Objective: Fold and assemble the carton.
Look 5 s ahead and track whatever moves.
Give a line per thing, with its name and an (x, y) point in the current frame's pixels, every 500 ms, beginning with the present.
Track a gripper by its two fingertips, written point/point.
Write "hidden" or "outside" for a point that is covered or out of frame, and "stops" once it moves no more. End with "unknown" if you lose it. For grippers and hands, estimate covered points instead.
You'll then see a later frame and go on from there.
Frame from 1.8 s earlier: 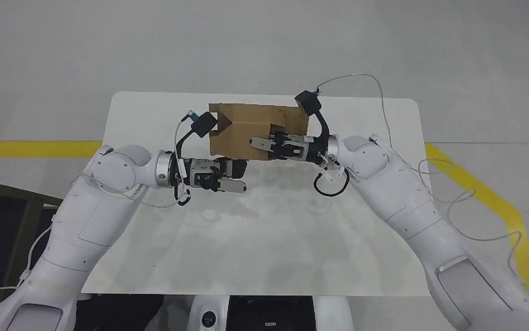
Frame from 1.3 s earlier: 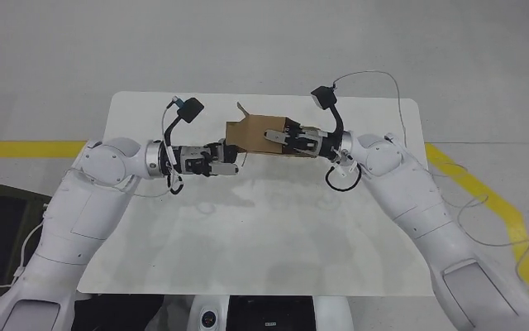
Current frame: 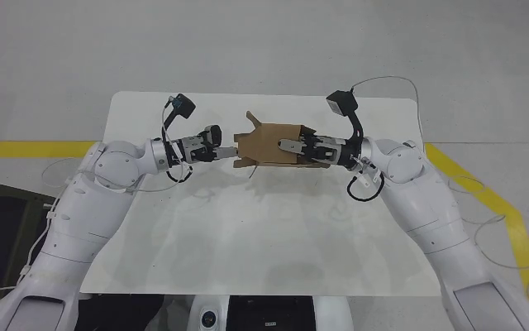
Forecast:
brown cardboard carton: (276, 145) (271, 148) (266, 151) (265, 149) (270, 139) (272, 134) (269, 139) (267, 144) (260, 150) stops
robot's right gripper: (278, 144)/(278, 143) (273, 146)/(273, 146) (265, 151)/(265, 150) (259, 155)/(259, 155) (260, 152)/(260, 152) (277, 123)/(277, 123) (267, 130)/(267, 129) (265, 144)/(264, 143) (257, 152)/(257, 152) stops

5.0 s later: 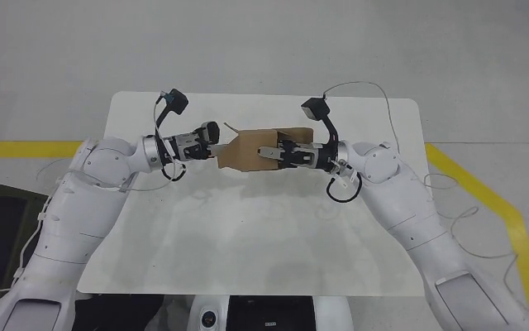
brown cardboard carton: (262, 149) (262, 149) (263, 149) (257, 151) (253, 153) (264, 146) (279, 138) (275, 141) (272, 141) (270, 142) (268, 143)
robot's left gripper: (217, 131)/(231, 149) (204, 117)/(219, 131) (213, 124)/(227, 143) (217, 126)/(232, 147) (218, 127)/(232, 148) (216, 125)/(230, 146) (215, 122)/(228, 145) (215, 123)/(232, 142) (211, 122)/(227, 139) (212, 124)/(229, 140) (218, 128)/(235, 146)
robot's right gripper: (258, 151)/(258, 151) (254, 168)/(253, 168) (261, 150)/(261, 149) (254, 153)/(254, 153) (251, 156)/(251, 156) (261, 145)/(260, 145) (275, 139)/(275, 139) (267, 143)/(267, 143) (267, 141)/(267, 141) (261, 144)/(261, 143) (256, 145)/(255, 145)

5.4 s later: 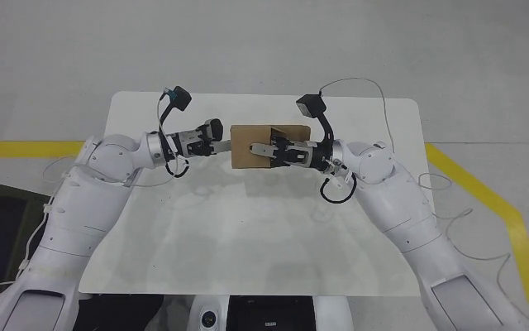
brown cardboard carton: (264, 146) (263, 147) (262, 148) (262, 150) (262, 152) (264, 153) (266, 154) (269, 159) (271, 175) (270, 186) (270, 186)
robot's left gripper: (221, 128)/(234, 146) (224, 130)/(236, 149) (226, 132)/(238, 151) (223, 132)/(233, 147) (229, 134)/(236, 151) (230, 135)/(237, 152) (231, 135)/(237, 152) (217, 125)/(226, 144) (215, 127)/(229, 169) (224, 141)/(240, 190) (237, 153)/(246, 205)
robot's right gripper: (250, 148)/(250, 148) (249, 149)/(249, 149) (248, 150)/(248, 149) (252, 153)/(252, 153) (250, 154)/(250, 154) (250, 154)/(249, 154) (250, 153)/(250, 153) (257, 161)/(257, 161) (257, 176)/(258, 176) (260, 177)/(265, 182) (282, 183)/(286, 183)

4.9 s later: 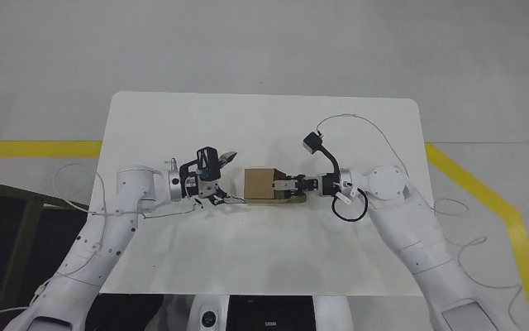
robot's left gripper: (234, 152)/(244, 204) (245, 156)/(254, 206) (248, 154)/(258, 203) (248, 152)/(258, 201) (252, 156)/(260, 205) stops
robot's right gripper: (275, 185)/(280, 187) (291, 190)/(297, 181) (289, 188)/(289, 188) (288, 213)/(288, 213) (284, 203)/(284, 203) (274, 196)/(274, 196) (265, 191)/(265, 191) (270, 194)/(270, 194) (286, 193)/(286, 193) (279, 189)/(280, 189) (272, 193)/(272, 193)

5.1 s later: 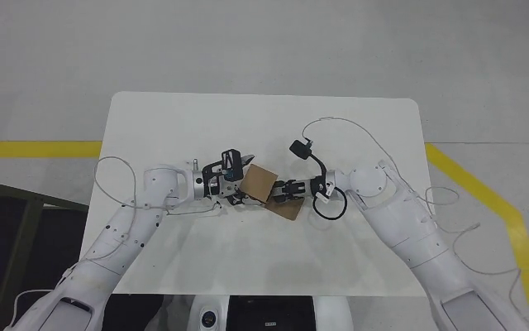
robot's right gripper: (270, 193)/(271, 193) (263, 192)/(264, 192) (259, 192)/(259, 192) (270, 190)/(270, 190) (288, 204)/(293, 204) (300, 204)/(305, 205) (294, 197)/(300, 199) (283, 193)/(289, 195) (278, 191)/(285, 193) (277, 186)/(289, 190) (285, 193)/(297, 197)

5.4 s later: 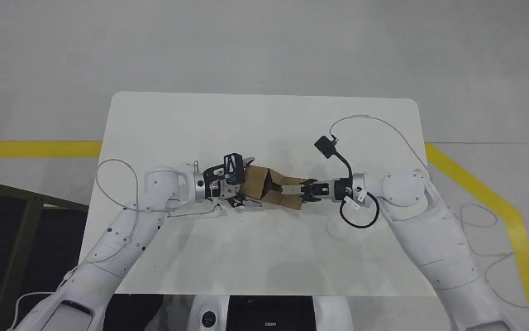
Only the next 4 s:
robot's right gripper: (282, 190)/(292, 192) (276, 187)/(287, 189) (269, 181)/(281, 184) (270, 180)/(277, 182) (271, 185)/(273, 186) (270, 190)/(273, 191) stops

